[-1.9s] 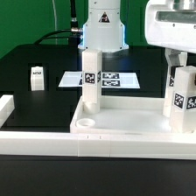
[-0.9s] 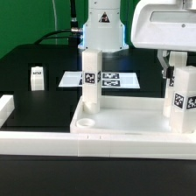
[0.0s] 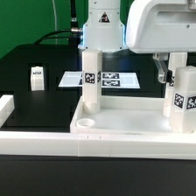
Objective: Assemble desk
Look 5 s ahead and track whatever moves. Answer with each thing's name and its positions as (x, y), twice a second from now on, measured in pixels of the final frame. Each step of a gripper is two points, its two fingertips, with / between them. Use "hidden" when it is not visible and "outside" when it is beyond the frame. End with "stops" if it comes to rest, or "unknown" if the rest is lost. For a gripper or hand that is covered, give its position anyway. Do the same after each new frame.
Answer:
white desk top: (132, 119) (131, 118) (130, 117) (128, 115) (122, 110) (123, 112) (124, 114) stops
white desk leg: (185, 100) (183, 99) (182, 99) (177, 99) (163, 97) (168, 96) (173, 95) stops
gripper: (169, 81)/outside (171, 81)/(194, 79) (175, 81)/(192, 80) (173, 80)/(192, 82) (158, 78)/(176, 82) (151, 62)/(188, 68) (124, 42)/(162, 45) (119, 42)/(159, 45) (50, 36)/(86, 38) (51, 37)/(88, 39) (18, 48)/(52, 50)

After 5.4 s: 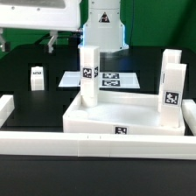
white desk leg: (173, 95) (173, 95) (173, 95) (173, 95) (173, 95) (173, 95) (173, 95) (173, 95) (174, 95) (176, 96) (178, 96)
gripper: (13, 49)/(47, 51) (4, 62)/(35, 62) (9, 68)/(40, 67) (16, 73)/(45, 71) (10, 78)/(39, 76) (12, 78)/(40, 76) (16, 78)/(44, 76) (16, 79)/(43, 76) (20, 79)/(47, 77) stops

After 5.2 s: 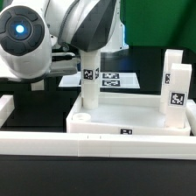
gripper: (20, 78)/(47, 75) (17, 75)/(44, 73) (13, 69)/(39, 68) (9, 71)/(37, 70) (15, 75)/(42, 74) (15, 75)/(42, 74) (22, 75)/(32, 74) (27, 75)/(27, 75) (19, 71)/(24, 71) outside/(23, 59) (4, 58)/(32, 57)

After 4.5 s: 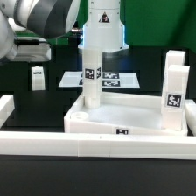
gripper: outside/(23, 59) (4, 58)/(32, 57) (5, 64)/(32, 61) (11, 66)/(38, 64) (17, 70)/(44, 67) (19, 72)/(47, 69) (24, 75)/(51, 72) (22, 76)/(49, 73) (20, 79)/(47, 76) (24, 83)/(50, 79) (22, 82)/(49, 80)

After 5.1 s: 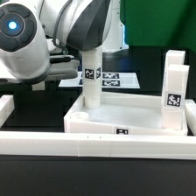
white desk leg: (38, 78) (37, 77) (36, 67) (38, 59) (36, 51) (36, 46) (34, 45) (31, 49) (30, 52) (39, 54) (44, 56)
gripper: (22, 82)/(49, 80) (29, 82)/(41, 81) (28, 68)/(40, 66) (32, 56)/(45, 54) (29, 50)/(42, 48) (29, 41)/(43, 39) (25, 36)/(40, 34) (24, 32)/(40, 31) (21, 33)/(37, 33) (32, 35)/(50, 34) (37, 34)/(54, 33)

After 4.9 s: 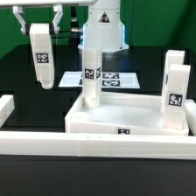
white desk leg: (42, 55) (50, 56) (61, 59) (61, 49) (62, 47) (66, 55) (69, 61) (75, 60) (77, 67) (79, 74) (81, 79)
gripper: (33, 35)/(50, 34) (39, 33)/(57, 32) (50, 36)/(68, 35) (35, 31)/(53, 33) (55, 20)/(74, 21) (61, 29)/(80, 31) (62, 32)/(80, 34) (68, 33)/(86, 33) (68, 38)/(86, 39) (71, 49)/(89, 49) (72, 53)/(90, 54)

